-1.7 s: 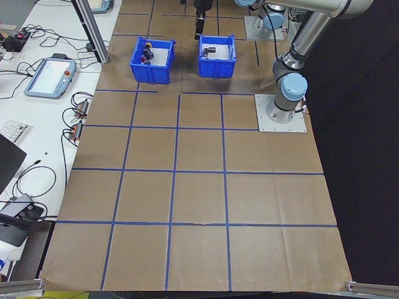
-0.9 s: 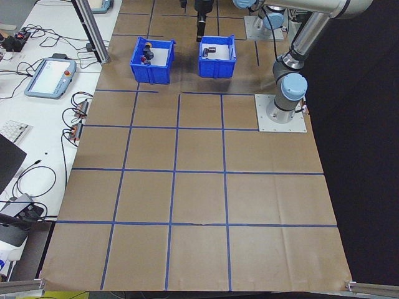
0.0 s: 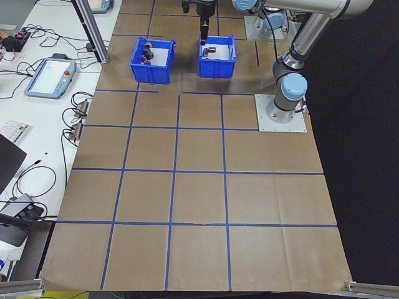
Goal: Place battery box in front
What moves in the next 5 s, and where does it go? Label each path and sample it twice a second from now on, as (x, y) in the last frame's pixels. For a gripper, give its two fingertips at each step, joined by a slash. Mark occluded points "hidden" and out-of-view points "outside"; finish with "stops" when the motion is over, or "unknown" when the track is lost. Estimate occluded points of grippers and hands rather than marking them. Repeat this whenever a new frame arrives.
blue bin with red and yellow buttons: (153, 60) (153, 60) (153, 60) (153, 60) (153, 60) (152, 60) (152, 59) (145, 42) (141, 19) (157, 9) (172, 0)
blue bin with dark batteries: (217, 57) (217, 57) (217, 57) (217, 57) (217, 57) (217, 57) (217, 57) (216, 56) (211, 57) (196, 63) (181, 66)
left gripper: outside outside (160, 37)/(177, 40) (161, 45)/(178, 47) (163, 55)/(180, 57) (165, 55)/(176, 56) (167, 54)/(172, 55) (161, 35)/(164, 36) (153, 12)/(156, 13) outside outside
right gripper: (203, 45)/(204, 32) (211, 48)/(219, 42) (218, 51)/(234, 52) (223, 54)/(240, 57) (227, 57)/(242, 58) (229, 57)/(239, 58) (231, 57)/(236, 58) (230, 55)/(233, 56) (225, 55)/(229, 55) (212, 60)/(216, 61) (199, 64)/(203, 65)

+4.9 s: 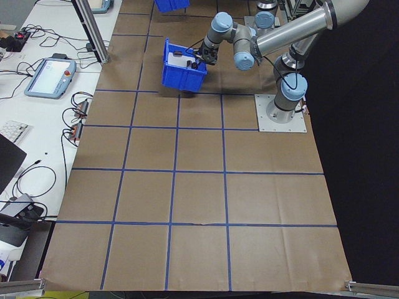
blue bin with red and yellow buttons: (171, 0) (177, 0) (183, 1) (189, 2) (192, 4) (198, 14) (204, 25) (210, 35) (210, 40) (210, 45) (211, 49)
blue bin with dark batteries: (184, 67) (171, 62) (158, 57) (147, 52) (148, 52) (149, 54) (150, 56) stops
left gripper: outside outside outside outside outside outside outside (224, 25)/(227, 25) (224, 30)/(227, 30) (225, 35)/(228, 35) (225, 39)/(228, 39)
right gripper: (201, 65)/(205, 66) (188, 60)/(192, 61) (175, 56)/(178, 57) (163, 52)/(167, 53) (164, 52)/(168, 52) (173, 51)/(172, 48) (183, 50)/(177, 43) (193, 49)/(182, 38) (194, 46)/(188, 35) (196, 43)/(194, 31) (197, 41)/(198, 29)

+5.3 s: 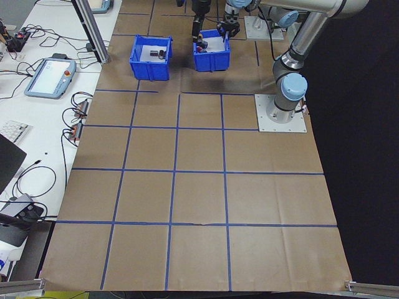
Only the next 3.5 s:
left gripper: (224, 39)/(228, 39) (216, 31)/(229, 33) outside outside outside outside outside outside

